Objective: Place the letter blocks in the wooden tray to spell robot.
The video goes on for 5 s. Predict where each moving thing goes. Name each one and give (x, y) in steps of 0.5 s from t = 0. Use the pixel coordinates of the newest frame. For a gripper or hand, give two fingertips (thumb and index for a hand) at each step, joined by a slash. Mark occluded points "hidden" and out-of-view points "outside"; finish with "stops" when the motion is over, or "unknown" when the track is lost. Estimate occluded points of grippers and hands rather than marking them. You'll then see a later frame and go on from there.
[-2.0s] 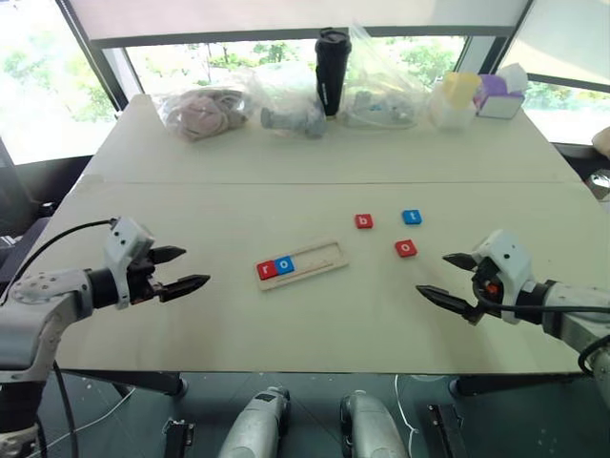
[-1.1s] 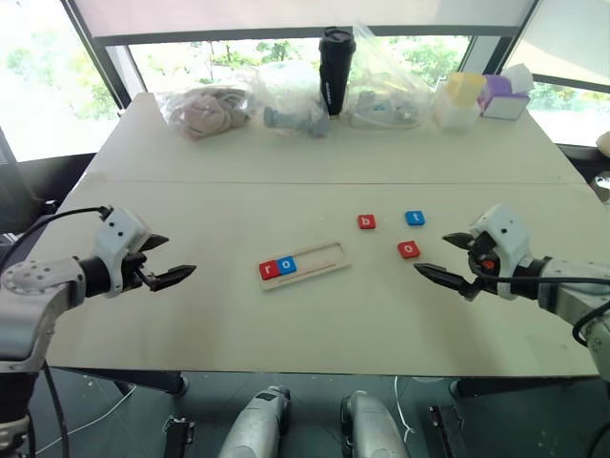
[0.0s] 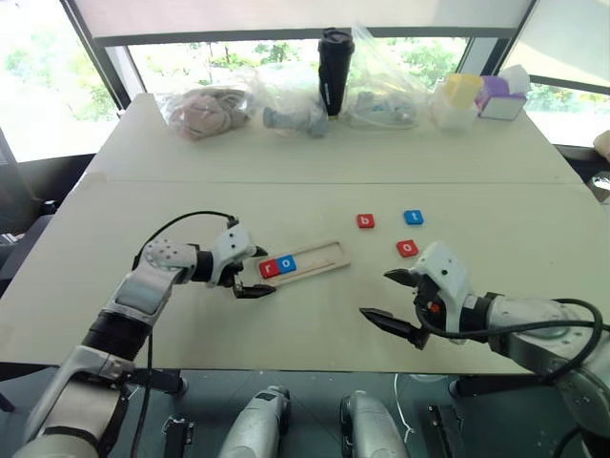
wooden tray: (304, 265) (306, 263) (304, 275) (298, 293) (294, 298) (289, 299) stops
red letter r block: (269, 269) (274, 266) (272, 274) (266, 287) (262, 293) (256, 294) stops
blue letter o block: (286, 264) (294, 262) (293, 272) (287, 289) (282, 294) (278, 295) stops
red letter b block: (365, 221) (365, 221) (362, 221) (364, 221) (361, 221) (356, 220) (350, 219) (349, 218) (413, 251) (391, 287) (394, 290)
red letter o block: (407, 248) (407, 248) (404, 248) (406, 248) (403, 247) (397, 246) stops
blue letter t block: (413, 218) (413, 218) (410, 218) (411, 218) hidden hidden (397, 213) stops
left gripper: (268, 254)/(276, 289) (274, 254)/(282, 285) (274, 260)/(277, 294) (270, 272)/(266, 310) (256, 260)/(257, 300) (234, 239)/(248, 274) (229, 229)/(251, 262) (238, 229)/(260, 262) (257, 242)/(270, 282) (264, 239)/(274, 279) (258, 247)/(268, 286)
right gripper: (383, 274)/(358, 309) (386, 273)/(360, 308) (396, 275)/(372, 308) (400, 276)/(375, 308) (392, 247)/(364, 274) (377, 198)/(345, 217) (357, 206)/(326, 223) (355, 211)/(342, 222) (419, 241)/(404, 253) (396, 280)/(382, 290) (434, 254)/(403, 278)

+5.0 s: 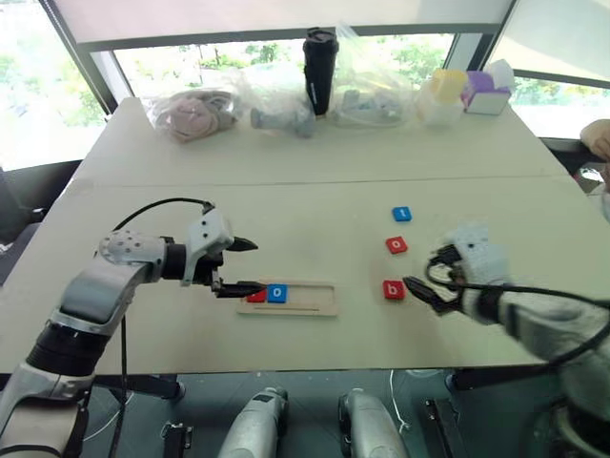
wooden tray: (288, 298) (288, 300) (285, 300) (289, 299) (286, 300) (285, 300) (285, 300) (285, 302) (285, 311) stops
blue letter o block: (276, 293) (276, 295) (275, 295) (278, 294) (275, 295) (274, 295) (271, 294) (268, 297) stops
red letter b block: (394, 290) (394, 291) (382, 282) (333, 261) (306, 288) (295, 293) (291, 292) (288, 295) (289, 304) stops
left gripper: (258, 247)/(268, 286) (256, 251)/(262, 293) (246, 254)/(251, 297) (226, 260)/(232, 303) (231, 270)/(239, 314) (233, 268)/(242, 312) (235, 268)/(245, 311) (237, 266)/(248, 309) (234, 262)/(244, 305) stops
right gripper: (434, 254)/(403, 278) (409, 269)/(402, 308) (393, 268)/(389, 296) (340, 252)/(337, 274) (311, 278)/(310, 299) (300, 281)/(298, 303) (298, 280)/(296, 303) (295, 277)/(295, 307) (287, 246)/(282, 289) (300, 240)/(293, 281) (295, 249)/(289, 290)
human hand on the left: (606, 141)/(608, 156) (605, 141)/(608, 156) (603, 136)/(608, 151) (606, 142)/(608, 156) (604, 137)/(608, 153) (603, 133)/(608, 146) (604, 135)/(608, 149) (604, 136)/(608, 151) (604, 136)/(608, 151) (602, 132)/(608, 143) (602, 132)/(608, 143)
human hand on the right: (608, 167)/(602, 173) (606, 166)/(600, 172) (603, 162)/(595, 169) (608, 167)/(604, 173) (605, 163)/(598, 170) (602, 157)/(593, 165) (603, 160)/(594, 167) (604, 161)/(596, 168) (604, 161)/(596, 168) (600, 157)/(592, 166) (600, 157)/(592, 166)

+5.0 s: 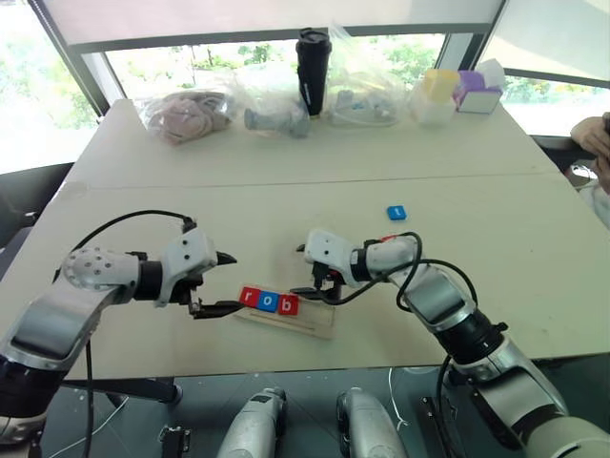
red letter o block: (390, 243) (391, 243) hidden (389, 242) (390, 242) (411, 269) (406, 290) (401, 293) (396, 296) (388, 295) (370, 279)
left gripper: (237, 261)/(246, 304) (239, 262)/(248, 304) (238, 262)/(248, 304) (246, 264)/(254, 308) (246, 262)/(254, 305) (254, 264)/(262, 306) (261, 264)/(268, 306) (256, 271)/(259, 317) (252, 279)/(250, 328) stops
right gripper: (295, 249)/(289, 290) (306, 236)/(297, 275) (319, 208)/(304, 245) (431, 213)/(398, 233) (397, 228)/(374, 248) (417, 258)/(399, 273) (411, 281)/(398, 295) (405, 281)/(398, 306) (398, 281)/(398, 318) (391, 279)/(392, 319) (376, 269)/(370, 290)
human hand on the left: (602, 132)/(608, 143) (602, 135)/(608, 147) (602, 143)/(607, 158) (601, 144)/(607, 156) (580, 101)/(568, 114) outside outside outside outside outside (586, 137)/(573, 133)
human hand on the right: (600, 157)/(592, 166) (602, 160)/(594, 168) (605, 166)/(599, 173) (600, 157)/(585, 168) (581, 115)/(564, 125) (597, 172)/(584, 179) (608, 207)/(602, 212) outside outside outside (608, 210)/(601, 217)

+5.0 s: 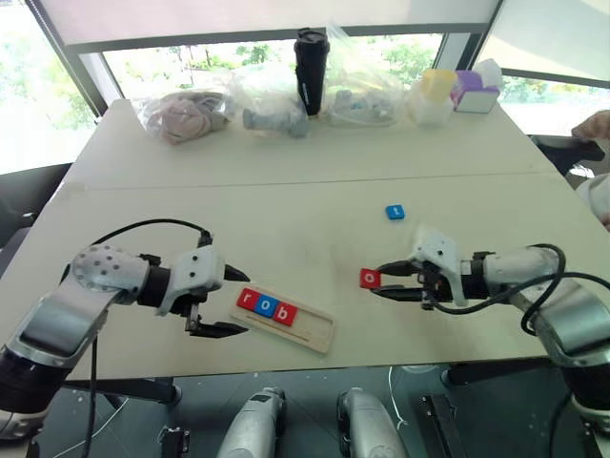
red letter o block: (370, 279) (321, 290) (308, 308) (301, 319) stops
blue letter t block: (395, 212) (395, 212) (395, 212) (396, 212) (396, 212) (396, 212) hidden hidden (394, 212) (389, 211) (398, 224)
left gripper: (251, 281)/(249, 329) (257, 277)/(255, 325) (257, 276)/(255, 323) (256, 277)/(254, 324) (258, 276)/(256, 323) (260, 275)/(259, 321) (261, 275)/(260, 321) (262, 275)/(262, 321) (262, 274)/(263, 319) (261, 266)/(262, 311) (263, 264)/(265, 309)
right gripper: (376, 269)/(370, 290) (330, 282)/(318, 302) (317, 302)/(306, 321) (311, 309)/(300, 330) (317, 299)/(297, 338) (313, 275)/(294, 312) (320, 238)/(297, 272) (338, 198)/(309, 228) (386, 185)/(358, 203) (393, 198)/(372, 211) (403, 217)/(389, 227)
human hand on the left: (586, 137)/(573, 133) (568, 181)/(578, 195) (568, 181)/(578, 198) (569, 181)/(579, 200) (569, 181)/(579, 200) (569, 181)/(579, 200) (570, 182)/(579, 201) (570, 182)/(580, 202) (566, 180)/(575, 199) (558, 177)/(565, 195) (562, 178)/(570, 196)
human hand on the right: (608, 210)/(601, 217) (607, 210)/(598, 216) (607, 211)/(597, 216) (607, 211)/(598, 217) (607, 211)/(598, 217) (607, 211)/(598, 217) (607, 211)/(598, 217) (608, 212)/(599, 218) (605, 209)/(595, 215) (599, 202)/(587, 209) (603, 204)/(591, 211)

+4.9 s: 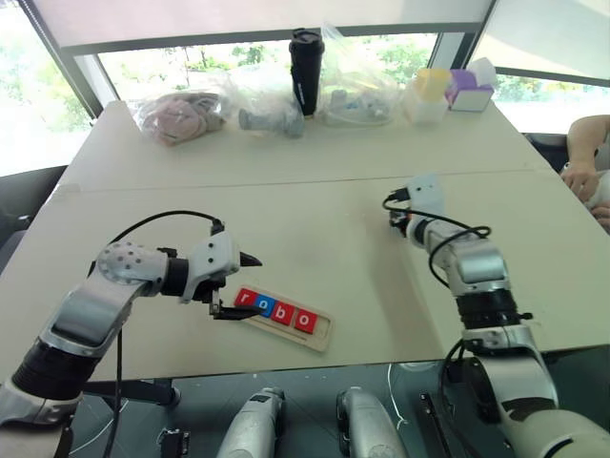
blue letter t block: (397, 214) (401, 267) (389, 283) (381, 285) (383, 285) (374, 293) (354, 306) (333, 320) (322, 324) stops
right gripper: (401, 207)/(390, 219) (408, 256)/(384, 263) (413, 272)/(391, 295) (405, 280)/(389, 314) (395, 278)/(386, 301) (383, 285)/(376, 305) (363, 298)/(356, 319) (343, 311)/(336, 332) (333, 315)/(326, 337) (328, 299)/(315, 337) (351, 286)/(336, 329)

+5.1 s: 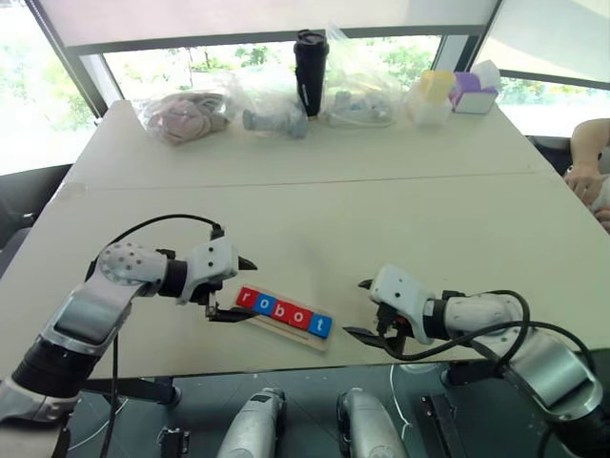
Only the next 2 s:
right gripper: (357, 284)/(342, 327) (341, 283)/(327, 326) stops

